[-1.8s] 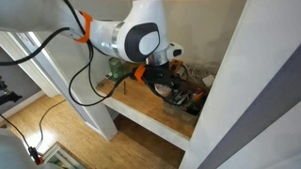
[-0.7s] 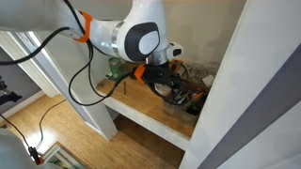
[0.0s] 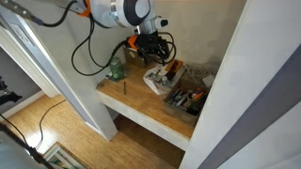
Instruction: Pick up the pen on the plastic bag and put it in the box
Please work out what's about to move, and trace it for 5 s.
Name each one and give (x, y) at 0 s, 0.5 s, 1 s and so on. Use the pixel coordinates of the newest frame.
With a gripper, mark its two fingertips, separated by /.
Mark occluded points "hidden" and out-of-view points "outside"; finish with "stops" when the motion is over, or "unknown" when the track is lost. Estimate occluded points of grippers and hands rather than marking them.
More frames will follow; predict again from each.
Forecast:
dark pen: (157, 74) (157, 74) (157, 74) (157, 74) (157, 74) (157, 74) (157, 74) (157, 74) (157, 74) (159, 72) (163, 65)
gripper: (164, 65)/(148, 64) (159, 61)/(145, 59) (155, 66)/(144, 63) (156, 66)/(145, 63) (157, 71)/(147, 68) (159, 73)/(150, 69) (159, 75)/(152, 71) (158, 76)/(154, 74) (157, 76)/(155, 75) (158, 74)/(157, 73) (163, 64)/(163, 64)

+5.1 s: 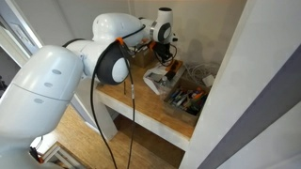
dark pen: (164, 63) (170, 62) (172, 63) (180, 65) (188, 73) (187, 82) (183, 87) (182, 89) (181, 92) (181, 95) (181, 96)
gripper: (164, 63)/(163, 63) (171, 63)/(170, 63) (172, 64)/(171, 63) (180, 66)/(179, 65) (191, 74)/(190, 74) (187, 83)/(186, 82) (183, 87)/(182, 87) (180, 89)/(179, 88) (179, 92)/(178, 91) (179, 93)/(178, 93) (184, 95)/(178, 93)

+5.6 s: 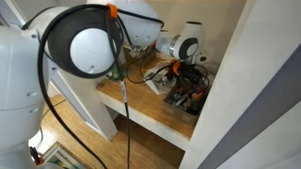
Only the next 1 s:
gripper: (191, 89)/(178, 84) (195, 80)/(181, 75) (190, 67)/(175, 62)

